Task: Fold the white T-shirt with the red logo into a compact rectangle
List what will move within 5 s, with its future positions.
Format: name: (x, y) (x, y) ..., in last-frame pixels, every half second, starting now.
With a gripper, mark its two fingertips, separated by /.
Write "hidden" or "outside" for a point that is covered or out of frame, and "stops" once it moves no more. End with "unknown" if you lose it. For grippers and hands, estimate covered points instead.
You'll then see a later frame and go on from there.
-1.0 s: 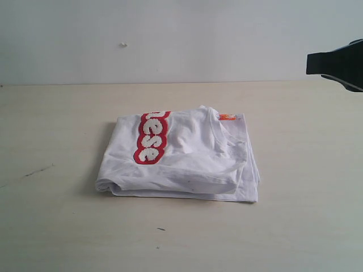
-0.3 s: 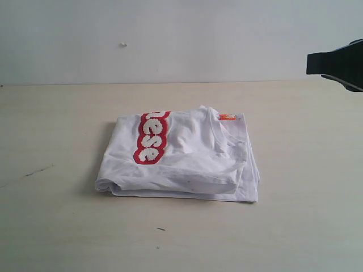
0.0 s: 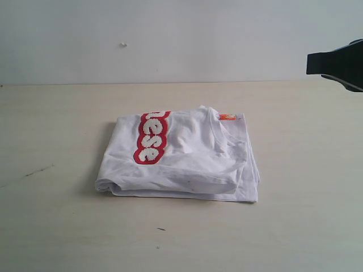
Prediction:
robot's right gripper: (323, 67)/(323, 67) (323, 67)/(323, 67) (323, 67)/(323, 67) (323, 67)/(323, 67) (323, 67)/(323, 67) (327, 66)/(327, 66) outside outside outside outside outside

